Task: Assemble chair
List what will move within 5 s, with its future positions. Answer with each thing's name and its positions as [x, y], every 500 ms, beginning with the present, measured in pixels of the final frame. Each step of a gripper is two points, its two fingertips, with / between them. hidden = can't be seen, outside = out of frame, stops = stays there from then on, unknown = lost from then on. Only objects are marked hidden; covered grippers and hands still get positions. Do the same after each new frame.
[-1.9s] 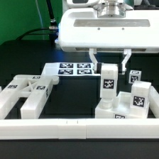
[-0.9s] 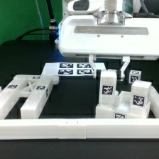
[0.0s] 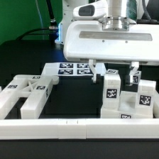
white chair leg: [112, 92] [112, 92] [112, 92] [112, 92] [112, 92] [109, 92] [110, 92] [113, 92] [116, 93] [118, 93] [118, 93]
white chair seat: [127, 109] [127, 109] [127, 109] [127, 109] [127, 109] [126, 109] [127, 109] [129, 108] [131, 108] stops
white chair leg: [146, 98] [146, 98] [146, 98] [146, 98] [145, 98] [145, 98] [146, 98] [148, 97] [150, 96] [152, 95] [152, 95]
gripper: [105, 83]/[120, 84] [91, 78]/[124, 81] [88, 73]/[123, 75] [92, 79]/[126, 80] [93, 82]/[127, 82] [102, 82]/[117, 83] [102, 82]/[117, 83] [108, 81]/[119, 83] [112, 81]/[118, 84] [106, 79]/[127, 85] [100, 81]/[132, 85]

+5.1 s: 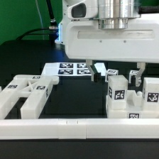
white chair leg: [118, 93] [118, 93] [114, 93] [115, 93] [117, 93] [118, 93] [119, 94] [119, 94] [119, 94] [119, 94] [117, 94]
gripper: [99, 82]/[132, 84] [97, 83]/[130, 83] [106, 83]/[121, 83] [106, 83]/[121, 84] [110, 82]/[122, 84] [115, 81]/[121, 85] [115, 81]/[122, 86] [107, 81]/[130, 87] [102, 84]/[135, 87] [100, 85]/[134, 86] [109, 85]/[125, 86]

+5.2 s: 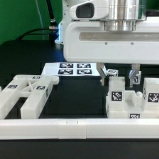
gripper: [109, 85]/[124, 86] [109, 84]/[123, 86] [112, 83]/[120, 87] [114, 83]/[119, 87] [107, 81]/[127, 89] [100, 83]/[131, 88] [99, 84]/[133, 87] [107, 85]/[122, 87] [105, 85]/[120, 87] [110, 84]/[122, 87] [114, 84]/[120, 88]

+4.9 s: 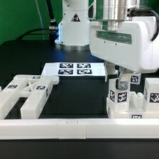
white chair leg: [119, 96] [119, 96] [119, 96] [119, 96] [117, 96] [114, 96] [111, 95] [109, 95] [109, 95] [109, 95] [110, 95]
white chair seat: [133, 109] [133, 109] [133, 109] [133, 109] [132, 109] [130, 110] [127, 110] stops
white chair leg: [153, 95] [153, 96] [153, 96] [153, 96] [151, 97] [149, 98] [146, 99] [145, 99] [144, 99] [145, 99] [146, 99]
gripper: [113, 84]/[120, 88] [112, 83]/[120, 89] [101, 83]/[128, 91] [97, 85]/[130, 89] [97, 86]/[131, 88] [102, 86]/[125, 88] [104, 86]/[120, 88] [101, 85]/[116, 88] [97, 81]/[128, 86] [100, 75]/[132, 80] [99, 77]/[130, 81]

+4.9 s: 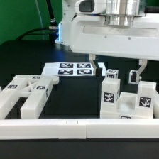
white chair leg: [110, 95] [110, 95] [110, 95] [107, 96] [102, 94] [99, 88] [87, 86] [78, 85] [76, 86] stops
white chair seat: [127, 110] [127, 110] [127, 110] [123, 109] [119, 108] [117, 104] [108, 101] [96, 104] [93, 104] stops
white chair leg: [146, 99] [146, 99] [146, 99] [142, 98] [137, 96] [135, 90] [121, 84] [101, 94] stops
gripper: [100, 76]/[132, 81] [100, 84]/[130, 89] [94, 96]/[122, 102] [91, 100]/[119, 106] [100, 102]/[112, 104] [100, 95]/[113, 97] [99, 79]/[111, 81] [90, 71]/[100, 73] [82, 72]/[105, 78] [80, 76]/[107, 83] [81, 79]/[105, 86]

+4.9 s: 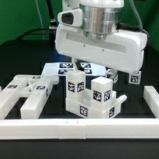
white chair leg: [76, 86] [76, 86] [74, 87] [74, 86] [74, 85] [75, 80] [72, 77] [75, 86] [74, 84] [71, 83] [66, 85]
white chair seat: [93, 104] [93, 104] [92, 103] [92, 103] [91, 101] [92, 95] [90, 90] [92, 87] [90, 82] [87, 79] [82, 80]
white chair leg: [102, 94] [102, 94] [103, 94] [103, 93] [103, 91] [106, 84] [104, 80] [107, 86] [105, 84] [101, 83] [94, 87]
gripper: [82, 76]/[106, 84] [79, 83]/[103, 91] [72, 88]/[95, 96] [73, 90]/[95, 98] [81, 93]/[90, 96] [82, 80]/[92, 82] [78, 77]/[88, 78] [77, 72]/[87, 73] [75, 65]/[85, 66] [74, 63]/[84, 64] [68, 58]/[78, 58]

